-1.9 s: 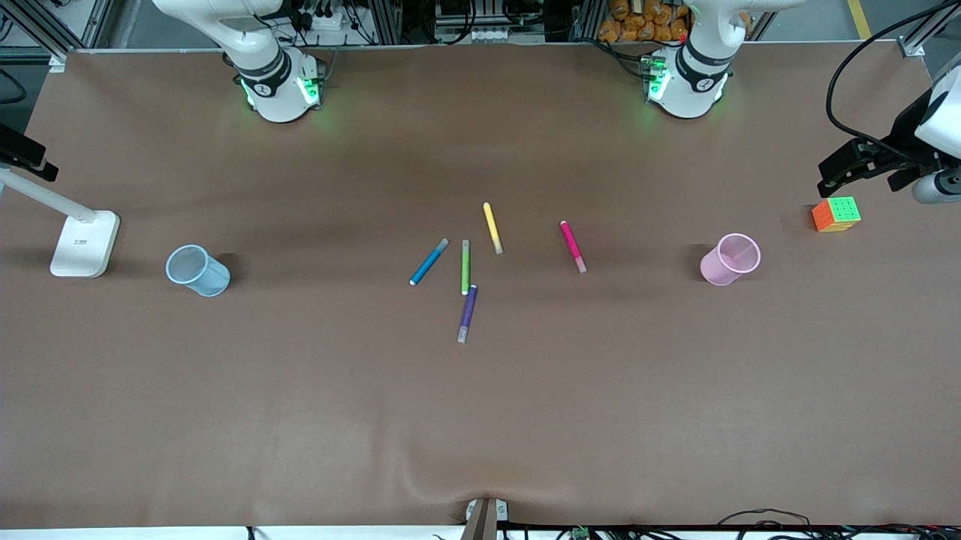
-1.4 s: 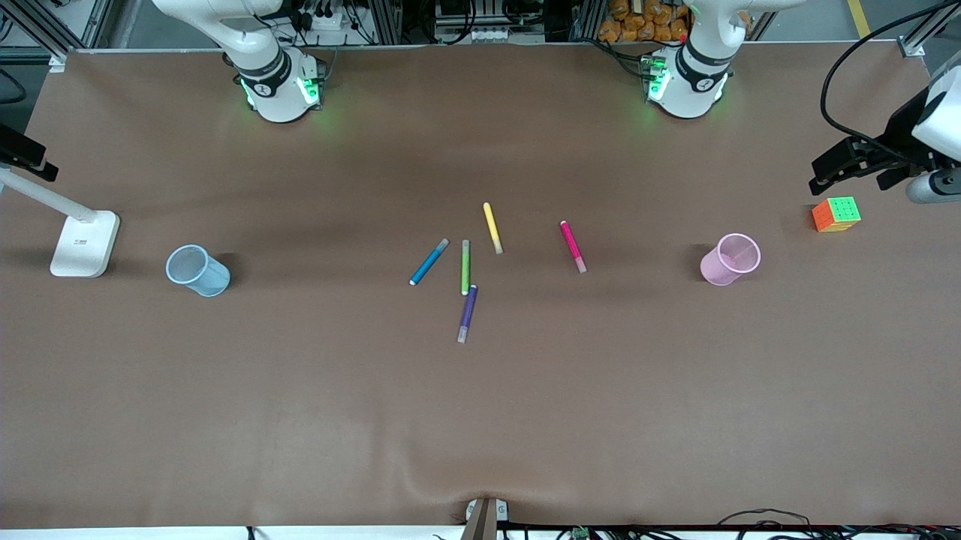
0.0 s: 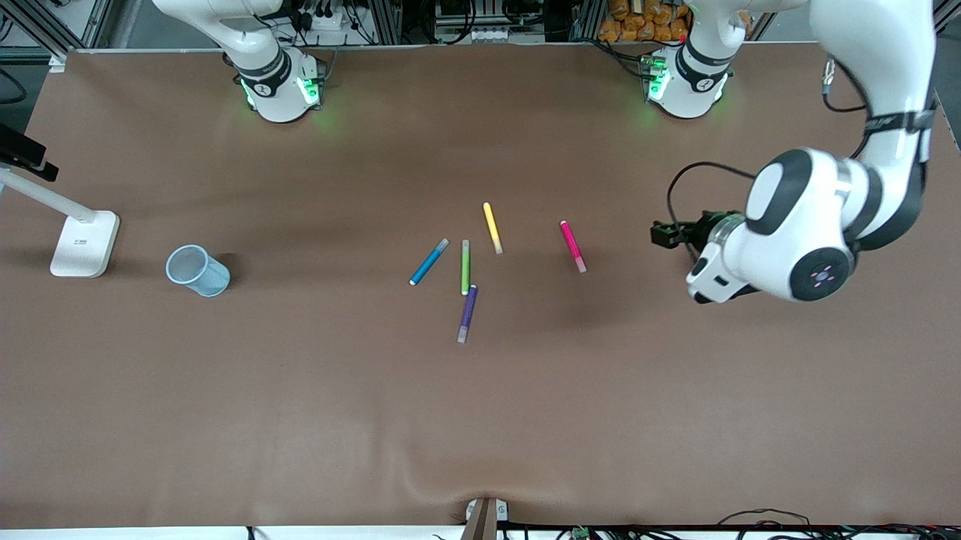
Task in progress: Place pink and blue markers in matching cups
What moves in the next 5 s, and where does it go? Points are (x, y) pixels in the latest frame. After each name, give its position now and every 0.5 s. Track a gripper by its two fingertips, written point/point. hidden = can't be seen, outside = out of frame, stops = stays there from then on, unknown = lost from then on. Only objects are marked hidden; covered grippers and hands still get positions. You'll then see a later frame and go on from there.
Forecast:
robot's left gripper: (657, 227)/(702, 217) (630, 240)/(672, 228) (613, 252)/(653, 240) (604, 257)/(644, 244) (592, 256)/(631, 243) (577, 259)/(615, 244) (562, 264)/(598, 249) (548, 267)/(582, 250) (553, 257)/(587, 242) (559, 254)/(587, 243) (561, 254)/(585, 245)
robot's right gripper: outside/(55, 176) outside/(55, 176) (1, 182)/(63, 185) (29, 205)/(88, 207) (66, 224)/(121, 223) (128, 269)/(177, 268) (169, 269)/(217, 274) (242, 256)/(286, 271) (290, 255)/(331, 275) (346, 253)/(383, 275) (384, 255)/(418, 277)

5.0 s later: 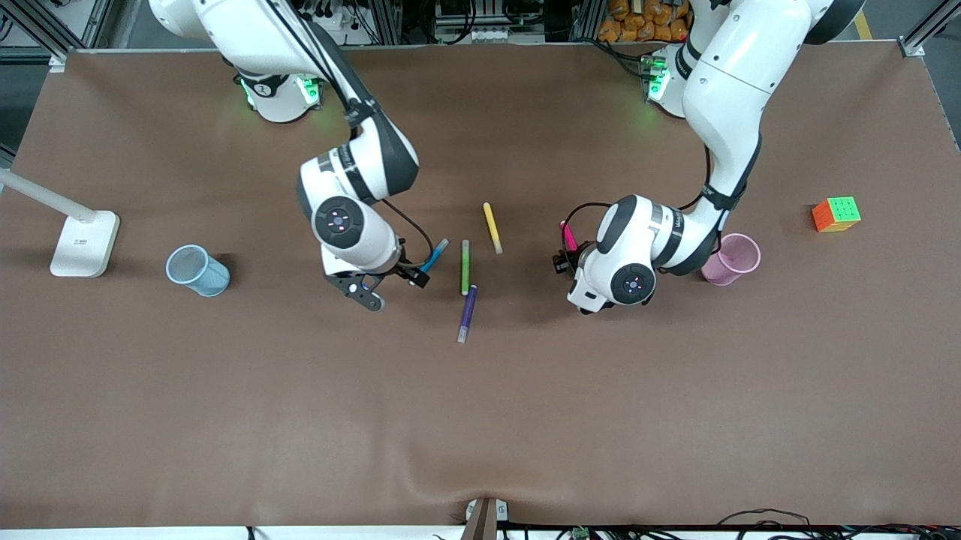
blue marker: (429, 262) (429, 262) (429, 262) (428, 261) (422, 260) (393, 257) (340, 258) (260, 265) (183, 272) (171, 273) (168, 273)
pink marker: (574, 246) (574, 246) (574, 246) (574, 246) (574, 246) (574, 246) (580, 245) (600, 243) (621, 246) (654, 242) (688, 238)
robot's left gripper: (561, 254)/(585, 245) (563, 254)/(583, 247) (564, 254)/(582, 247) (567, 252)/(580, 247) (571, 251)/(577, 249) (571, 252)/(577, 250) (576, 252)/(582, 250) (600, 250)/(606, 247) (623, 254)/(630, 250) (652, 257)/(659, 253) (687, 254)/(694, 250)
robot's right gripper: (384, 255)/(418, 277) (400, 260)/(432, 280) (408, 261)/(434, 277) (410, 268)/(428, 279) (413, 271)/(419, 274) (378, 270)/(384, 274) (338, 273)/(345, 277) (252, 284)/(260, 286) (177, 290)/(186, 290) (143, 302)/(152, 301) (150, 301)/(159, 300)

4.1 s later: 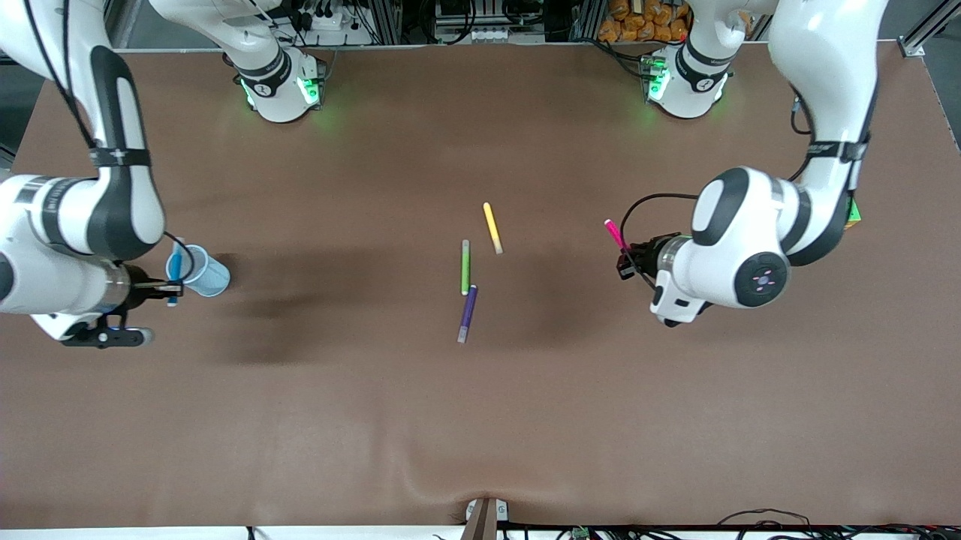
blue marker: (174, 273) (171, 273) (167, 273) (164, 273) (172, 274) (179, 274) (182, 275) (185, 276) (189, 275) stops
pink marker: (623, 246) (658, 242) (692, 237) (727, 233) (743, 243) (760, 256) (757, 261) (753, 263) (750, 262) (749, 261) (737, 262)
robot's left gripper: (626, 253)/(633, 249) (654, 258)/(661, 254) (692, 253)/(700, 249) (731, 241)/(739, 237) (746, 236)/(755, 234) (758, 260)/(766, 258) (757, 267)/(764, 265) (751, 266)/(758, 263) (751, 266)/(758, 263) (747, 263)/(754, 261) (739, 266)/(766, 256)
robot's right gripper: (171, 291)/(180, 291) (142, 303)/(152, 302) (150, 301)/(160, 299) (157, 291)/(166, 289) (169, 290)/(178, 289) (171, 291)/(180, 290) (172, 291)/(181, 290) (176, 292)/(185, 291) (162, 292)/(196, 288) (147, 295)/(193, 289) (118, 291)/(164, 282)

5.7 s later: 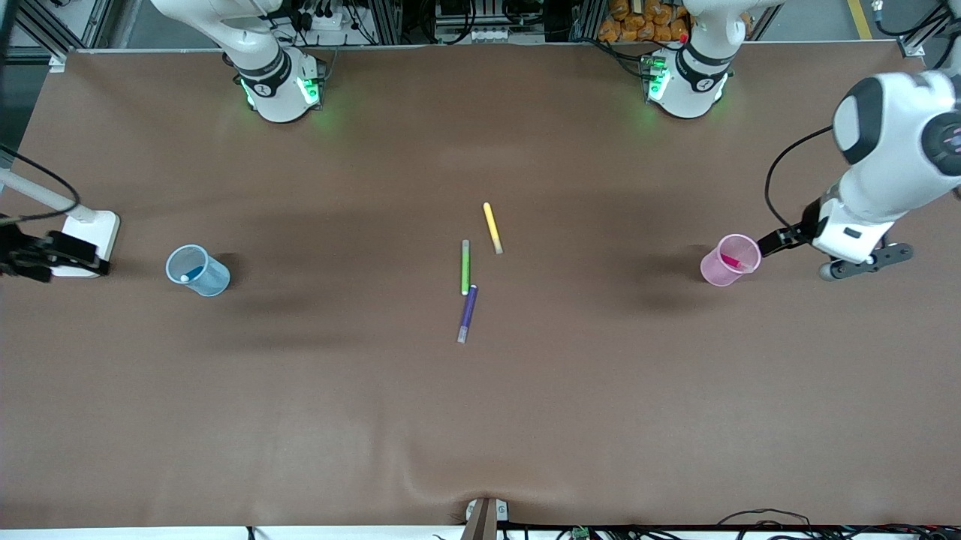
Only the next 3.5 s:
robot's left gripper: (766, 253)/(810, 239) (797, 215)/(854, 204) (827, 188)/(891, 179) (825, 180)/(890, 175) (824, 177)/(889, 172) (828, 177)/(893, 171) (817, 166)/(882, 161) (820, 159)/(885, 154)
robot's right gripper: (52, 277)/(105, 270) (0, 222)/(57, 225) outside/(43, 206) outside/(55, 190) (6, 178)/(70, 183) outside/(59, 186) (2, 181)/(66, 184) (4, 181)/(69, 184)

